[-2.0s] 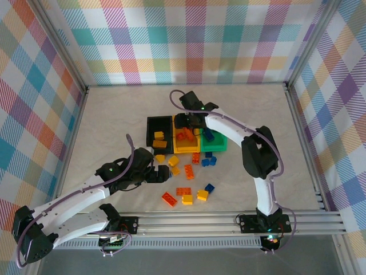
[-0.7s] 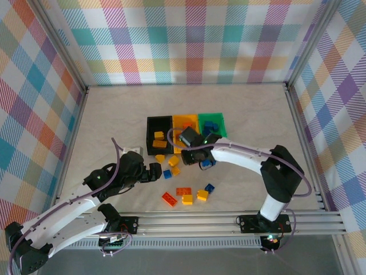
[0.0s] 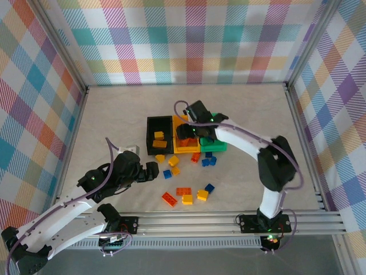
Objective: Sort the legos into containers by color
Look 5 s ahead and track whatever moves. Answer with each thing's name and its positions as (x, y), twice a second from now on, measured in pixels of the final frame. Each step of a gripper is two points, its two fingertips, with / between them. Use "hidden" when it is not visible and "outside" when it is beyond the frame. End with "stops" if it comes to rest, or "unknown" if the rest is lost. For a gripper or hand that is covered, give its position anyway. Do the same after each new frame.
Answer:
orange rectangular lego brick: (169, 199) (169, 199) (169, 201) hidden hidden (182, 140) stops
small blue lego brick: (167, 174) hidden (167, 174) hidden hidden (167, 174) hidden hidden hidden hidden (216, 136)
robot's left gripper: (134, 169)/(154, 166) (118, 150)/(140, 145) (121, 152)/(142, 145) (123, 153)/(144, 147) (134, 157)/(153, 151) (153, 168)/(172, 167) (158, 173)/(169, 174) (158, 173)/(165, 173) (180, 153)/(186, 154) (216, 127)/(222, 128) (211, 124)/(228, 126)
robot's right gripper: (180, 134)/(192, 132) (164, 196)/(173, 186) (163, 202)/(170, 191) (167, 188)/(172, 183) (180, 123)/(185, 122) (179, 124)/(192, 122) (186, 129)/(200, 127) (187, 129)/(201, 127) (210, 141)/(224, 141) (225, 161)/(240, 163) (216, 166)/(229, 168)

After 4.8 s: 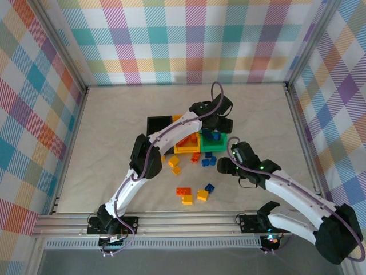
small blue lego brick: (213, 161) hidden hidden hidden hidden (215, 142) (215, 142) hidden hidden hidden hidden
robot's left gripper: (213, 126)/(227, 128) (190, 129)/(211, 131) (156, 157)/(177, 156) (150, 160)/(170, 158) (147, 161)/(167, 159) (148, 165)/(168, 162) (175, 187)/(193, 196) (178, 197)/(193, 208) (183, 197)/(191, 204) (184, 192)/(189, 197) (169, 168)/(176, 170)
robot's right gripper: (220, 165)/(234, 166) (210, 162)/(223, 164) (211, 158)/(219, 160) (217, 159)/(223, 161) (218, 157)/(222, 157) (206, 130)/(216, 131) (208, 132)/(221, 133) (211, 136)/(225, 138) stops

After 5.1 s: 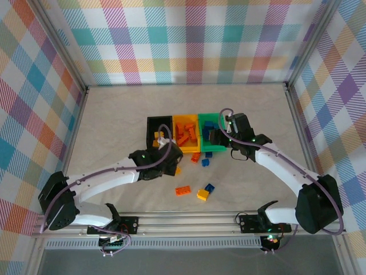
yellow square lego brick: (202, 195) (202, 195) (202, 195) (202, 195) hidden hidden hidden hidden hidden (156, 125) (156, 125)
robot's left gripper: (166, 162)/(172, 163) (157, 128)/(163, 128) (157, 125)/(176, 122) (154, 148)/(175, 146) (143, 159)/(163, 157) (141, 160)/(161, 157) (134, 164)/(155, 160) (132, 168)/(152, 164) (131, 169)/(151, 164) (135, 169)/(155, 165) (164, 182)/(183, 187)
robot's right gripper: (213, 136)/(227, 137) (214, 144)/(228, 145) (201, 179)/(214, 175) (195, 194)/(206, 187) (193, 194)/(202, 187) (200, 199)/(205, 194) (188, 172)/(193, 169) (159, 130)/(164, 128) (153, 131)/(162, 128) (158, 135)/(171, 130) (192, 150)/(206, 147)

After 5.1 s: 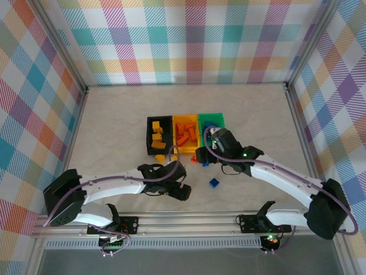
dark blue square lego brick: (214, 183) (214, 183) (214, 183) (214, 183) (214, 183) (214, 183) (214, 183) hidden (213, 135) hidden hidden
small yellow lego brick: hidden hidden hidden (177, 170) (177, 170) (177, 170) (177, 170) (177, 170) (177, 170) (179, 173) (182, 178)
robot's left gripper: (167, 185)/(186, 192) (178, 185)/(191, 195) (183, 190)/(189, 196) (180, 181)/(185, 185) (182, 132)/(188, 133) (183, 125)/(202, 125) (165, 144)/(185, 144) (144, 166)/(164, 164) (144, 168)/(164, 166) (153, 167)/(171, 165) (167, 156)/(182, 158)
robot's right gripper: (198, 153)/(213, 151) (205, 155)/(220, 153) (209, 154)/(224, 153) (210, 153)/(224, 152) (211, 154)/(225, 153) (207, 167)/(221, 166) (209, 182)/(219, 180) (208, 174)/(214, 173) (206, 127)/(214, 127) (202, 125)/(216, 125) (207, 141)/(221, 141)

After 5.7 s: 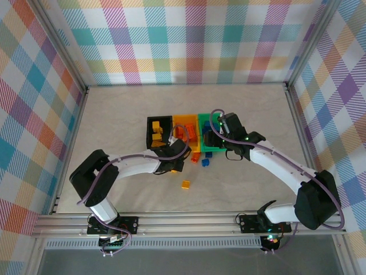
yellow square lego brick: (174, 168) hidden hidden hidden (165, 137) hidden (165, 138) stops
robot's left gripper: (172, 160)/(179, 161) (167, 161)/(182, 164) (171, 165)/(177, 166) (158, 129)/(165, 128) (152, 131)/(172, 127) (138, 154)/(157, 149) (132, 158)/(152, 152) (132, 158)/(152, 152) (129, 162)/(149, 156) (136, 164)/(154, 159) (152, 160)/(169, 159)
robot's right gripper: (208, 138)/(222, 138) (209, 139)/(223, 140) (209, 139)/(223, 139) (206, 147)/(220, 147) (185, 177)/(198, 172) (177, 186)/(189, 180) (185, 186)/(192, 182) (187, 167)/(194, 164) (162, 132)/(169, 130) (161, 133)/(174, 130) (187, 144)/(201, 141)

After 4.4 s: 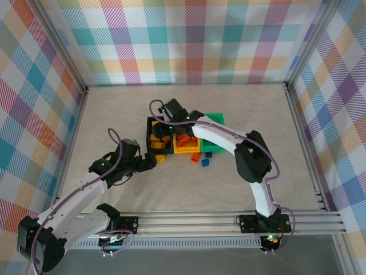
rounded yellow lego brick: (160, 158) hidden hidden hidden hidden hidden (157, 139) stops
small blue lego brick: (205, 163) (205, 163) (205, 163) (205, 163) (205, 163) (205, 163) hidden hidden (206, 138) stops
robot's left gripper: (132, 165)/(152, 159) (152, 162)/(169, 160) (154, 158)/(166, 156) (155, 161)/(163, 160) (152, 139)/(160, 137) (153, 134)/(170, 128) (148, 153)/(166, 146) (145, 167)/(163, 160) (174, 160)/(192, 162) (189, 159)/(199, 163) (191, 162)/(196, 164)
robot's right gripper: (157, 132)/(169, 128) (183, 142)/(196, 140) (191, 140)/(205, 138) (193, 141)/(206, 139) (196, 142)/(210, 141) (200, 157)/(214, 157) (202, 164)/(210, 164) (205, 144)/(211, 144) (203, 131)/(216, 132) (212, 138)/(226, 140) (215, 144)/(229, 145)

